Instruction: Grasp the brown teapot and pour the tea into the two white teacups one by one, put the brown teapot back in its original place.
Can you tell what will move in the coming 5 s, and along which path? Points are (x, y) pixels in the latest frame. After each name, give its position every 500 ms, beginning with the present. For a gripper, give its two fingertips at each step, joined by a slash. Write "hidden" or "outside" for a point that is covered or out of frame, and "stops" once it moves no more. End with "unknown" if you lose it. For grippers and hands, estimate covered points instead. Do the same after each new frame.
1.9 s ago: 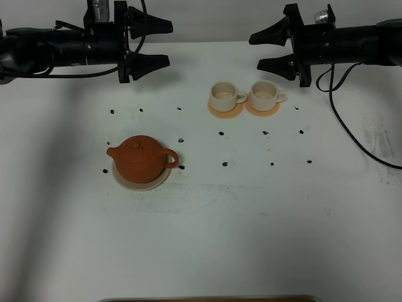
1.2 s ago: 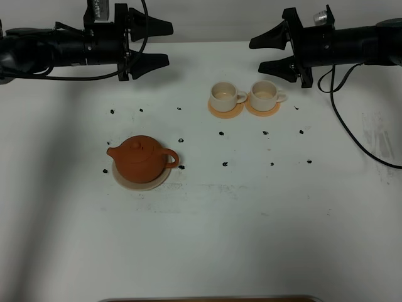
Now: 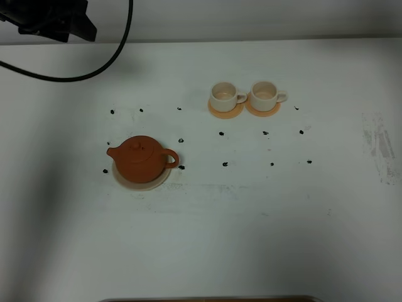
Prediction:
left gripper: (67, 38)/(94, 36) (27, 54)/(48, 44) (8, 61)/(30, 49) (5, 77)/(28, 66) (59, 100)/(82, 87) (90, 118)/(111, 100) (108, 113)/(128, 94) (117, 103)/(138, 84) (122, 103)/(144, 85) (149, 125)/(168, 108) (178, 146)/(196, 129)

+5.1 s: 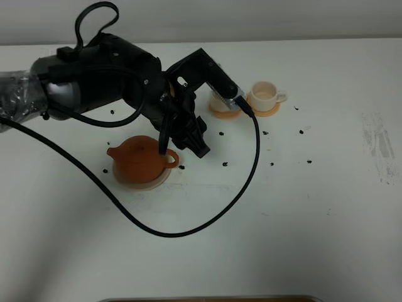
brown teapot: (141, 159) (141, 159) (141, 159) (141, 160) (141, 164) (140, 167) stops
left gripper: (182, 147)/(200, 130) (183, 160)/(200, 144) (181, 165)/(198, 152) (180, 169)/(197, 156) (175, 177)/(191, 164) (170, 185)/(182, 173) (166, 183)/(179, 170) (172, 191)/(187, 177) (178, 199)/(196, 183) (184, 207)/(204, 190) (176, 207)/(196, 192)

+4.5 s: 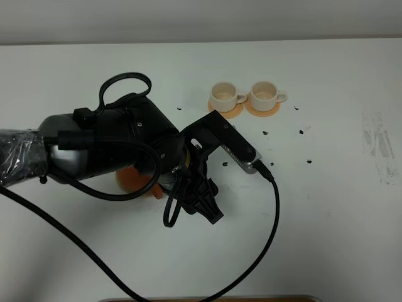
left gripper: (185, 207)/(205, 190) (176, 207)/(196, 192) (167, 207)/(186, 194) (159, 208)/(178, 195) (151, 209)/(170, 196) (144, 209)/(162, 197) (146, 227)/(165, 212) (141, 244)/(161, 228) (135, 241)/(153, 225) (130, 230)/(146, 216) (125, 222)/(139, 209)

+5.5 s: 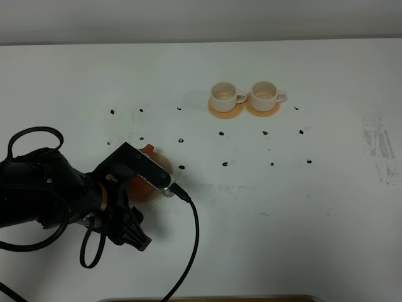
left gripper: (117, 218)/(132, 205) (110, 216)/(124, 203) (105, 225)/(121, 210) (101, 234)/(118, 217) (75, 220)/(94, 199) (88, 207)/(102, 187) (100, 201)/(107, 181) (110, 199)/(111, 180) (114, 197)/(111, 183) (112, 192)/(109, 187) (111, 188)/(108, 183)

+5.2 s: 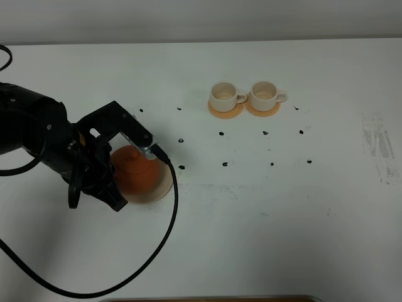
brown teapot: (133, 171) (136, 130) (141, 77) (158, 72) (173, 68) (183, 69) (189, 65) (190, 66) (188, 68) stops
left gripper: (111, 187)/(108, 182) (115, 145)/(112, 141) (122, 89)/(119, 84) (139, 81)/(136, 76) (153, 74)/(152, 69) (162, 71)/(160, 66) (165, 67)/(165, 62) (166, 65)/(166, 60) (164, 65)/(165, 60) (165, 64)/(166, 59) (167, 63)/(169, 58)

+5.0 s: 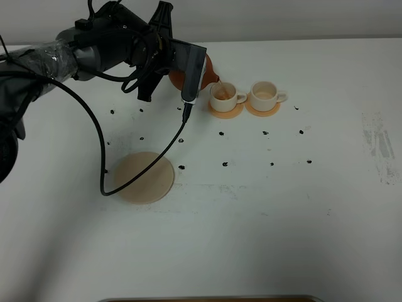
brown teapot: (190, 70) (191, 69) (191, 69) (192, 68) (192, 66) (192, 65) (193, 63) (195, 63) (196, 63) (198, 64) (195, 60)
left gripper: (167, 63)/(169, 58) (168, 61)/(171, 56) (170, 59)/(172, 54) (171, 57)/(174, 52) (171, 55)/(175, 50) (172, 53)/(175, 49) (173, 51)/(177, 46) (175, 50)/(178, 46) (176, 52)/(179, 47) (177, 53)/(180, 48) (171, 53)/(174, 49)

